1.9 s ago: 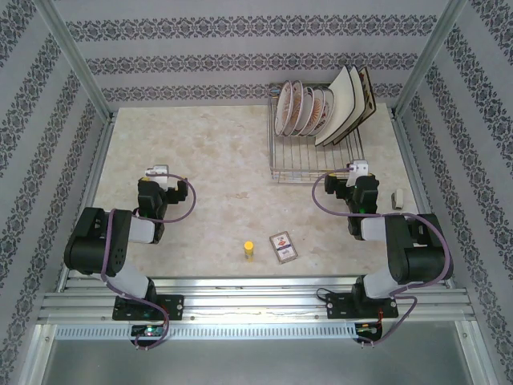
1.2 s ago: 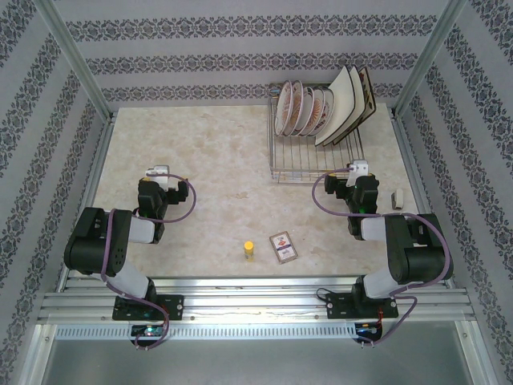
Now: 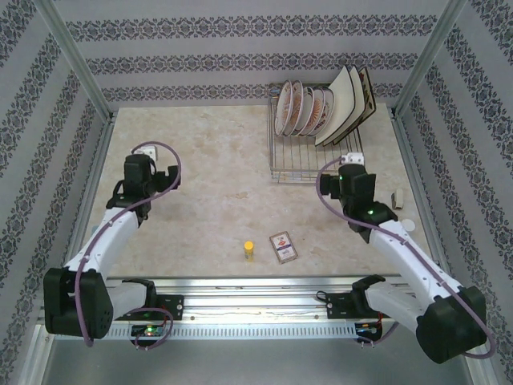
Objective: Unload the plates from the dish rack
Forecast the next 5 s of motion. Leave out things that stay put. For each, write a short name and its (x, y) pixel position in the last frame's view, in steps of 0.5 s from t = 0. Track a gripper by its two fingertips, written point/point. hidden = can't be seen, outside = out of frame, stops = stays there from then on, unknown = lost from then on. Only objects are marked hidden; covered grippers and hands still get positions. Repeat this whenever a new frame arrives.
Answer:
white plate with orange sunburst: (284, 108) (284, 108) (284, 108) (284, 108) (284, 108) (284, 108) (279, 94) (275, 79) (267, 80) (254, 103) (241, 126)
robot's left gripper: (143, 172)/(173, 170) (140, 163)/(171, 161) (145, 169)/(176, 167) (145, 170)/(175, 168) (145, 172)/(175, 171) (144, 174)/(174, 172) (144, 175)/(174, 174) (144, 174)/(174, 172) (145, 173)/(175, 171) (152, 163)/(182, 162) (187, 148)/(207, 145)
robot's right gripper: (329, 175)/(360, 176) (301, 109)/(334, 108) (271, 98)/(298, 97) (270, 99)/(295, 99) (275, 97)/(291, 97) (281, 98)/(289, 98) (290, 98)/(293, 98) (295, 78)/(297, 78) (290, 78)/(292, 78) (275, 125)/(276, 126) (263, 126)/(263, 127)

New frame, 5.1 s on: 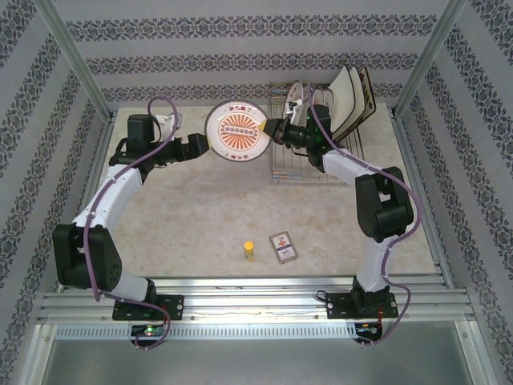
white plate with orange sunburst: (238, 131) (231, 133) (225, 137) (180, 138) (151, 141) (145, 142) (146, 139) (147, 136) stops
robot's left gripper: (192, 148)/(210, 144) (204, 139)/(208, 137) (202, 140)/(203, 139) (159, 148)/(160, 147) (137, 156)/(137, 155) (136, 162)/(136, 161) (133, 148)/(133, 147) (135, 149)/(136, 146) (132, 164)/(141, 150) (119, 160)/(143, 146) (147, 170)/(176, 167)
robot's right gripper: (260, 127)/(260, 127) (251, 128)/(252, 129) (246, 122)/(252, 128) (265, 117)/(289, 121) (297, 132)/(327, 128) (311, 139)/(341, 135) (313, 142)/(344, 138) (313, 140)/(344, 136) (315, 144)/(345, 141) (307, 137)/(338, 133) (283, 102)/(307, 99)

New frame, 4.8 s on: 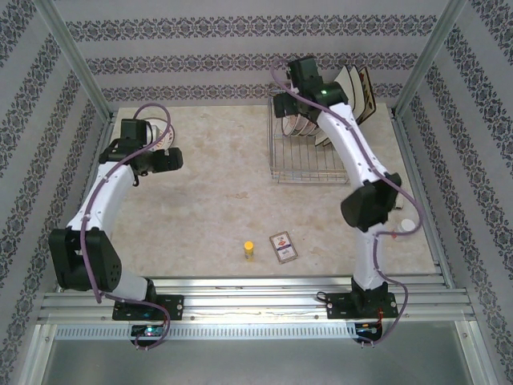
white plate with orange sunburst: (293, 108) (293, 108) (292, 108) (293, 106) (295, 102) (290, 88) (272, 123) (252, 154) (238, 151) (224, 150) (201, 145)
robot's left gripper: (147, 163)/(176, 160) (145, 178)/(175, 177) (143, 179)/(173, 179) (142, 180)/(172, 179) (142, 180)/(172, 179) (141, 178)/(172, 178) (142, 178)/(173, 178) (144, 178)/(174, 178) (179, 161)/(201, 158) (198, 157)/(206, 155) (200, 154)/(201, 153)
robot's right gripper: (284, 107)/(311, 103) (286, 104)/(309, 102) (291, 101)/(304, 101) (299, 97)/(301, 97) (301, 97)/(302, 97) (306, 71)/(307, 71) (297, 114)/(298, 114) (274, 145)/(275, 146) (260, 146)/(261, 146) (245, 139)/(245, 139) (240, 132)/(249, 136)

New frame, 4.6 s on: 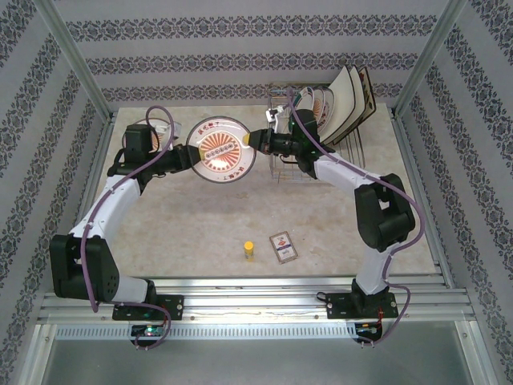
white plate with orange sunburst: (221, 149) (196, 143) (171, 138) (149, 132) (143, 129) (144, 131) (147, 136) (152, 136) stops
robot's left gripper: (200, 156)/(204, 155) (198, 154)/(199, 154) (156, 146)/(157, 145) (136, 148)/(136, 147) (131, 140)/(132, 139) (135, 145)/(135, 144) (133, 150)/(138, 140) (125, 152)/(146, 139) (144, 137)/(173, 135) (150, 167)/(180, 168) (154, 172)/(184, 173)
robot's right gripper: (244, 139)/(245, 139) (240, 129)/(254, 134) (309, 133)/(340, 132) (336, 162)/(367, 160) (335, 163)/(367, 160) (334, 163)/(366, 161) (334, 163)/(366, 160) (333, 164)/(364, 160) (313, 131)/(344, 127) (294, 106)/(320, 103) (298, 110)/(316, 110)

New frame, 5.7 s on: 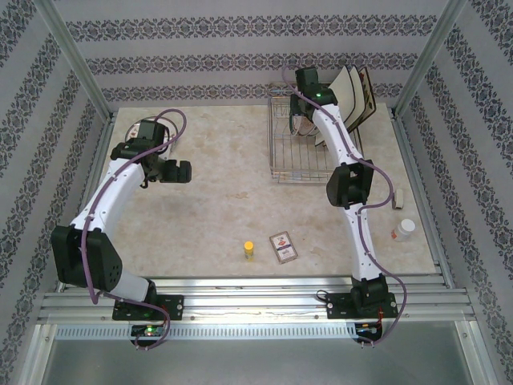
white plate with green and red rim: (299, 110) (301, 110) (295, 116) (289, 123) (280, 133) (257, 148) (237, 149) (222, 143) (203, 136) (184, 128) (170, 131)
robot's left gripper: (155, 175)/(185, 176) (155, 178)/(185, 179) (154, 177)/(184, 178) (157, 179)/(186, 180) (158, 176)/(187, 177) (172, 170)/(198, 169) (200, 160)/(214, 154) (209, 153)/(211, 152) (207, 152)/(208, 152) (169, 140)/(169, 139) (147, 146)/(148, 145)
robot's right gripper: (301, 107)/(306, 107) (308, 105)/(309, 105) (313, 77)/(314, 77) (305, 90)/(306, 90) (297, 140)/(297, 140) (271, 152)/(272, 153) (253, 146)/(253, 147) (245, 145)/(245, 146) (241, 140)/(252, 146) (293, 139)/(322, 138) (321, 160)/(352, 159)

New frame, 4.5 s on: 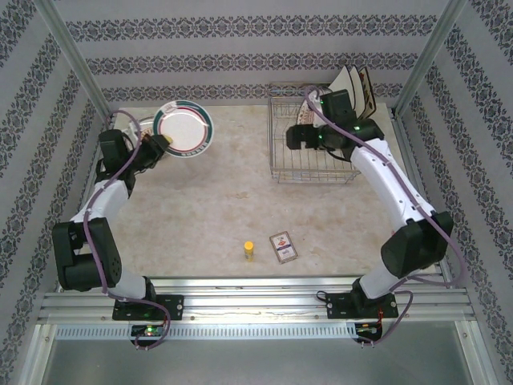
white plate with green and red rim: (184, 128) (169, 131) (155, 133) (148, 129) (149, 132) (151, 134) stops
robot's left gripper: (170, 140)/(170, 140) (148, 146)/(148, 145) (142, 147)/(142, 146) (140, 140)/(140, 139) (139, 142)/(139, 140) (139, 145)/(140, 142) (140, 153)/(146, 144) (141, 158)/(153, 146) (136, 162)/(158, 150) (156, 158)/(185, 157) (153, 173)/(182, 172)
robot's right gripper: (292, 138)/(321, 137) (321, 160)/(352, 159) (324, 164)/(354, 163) (324, 165)/(354, 164) (324, 165)/(354, 164) (324, 165)/(354, 164) (324, 166)/(354, 164) (323, 165)/(353, 164) (322, 165)/(352, 164) (305, 119)/(335, 117) (298, 101)/(325, 100)

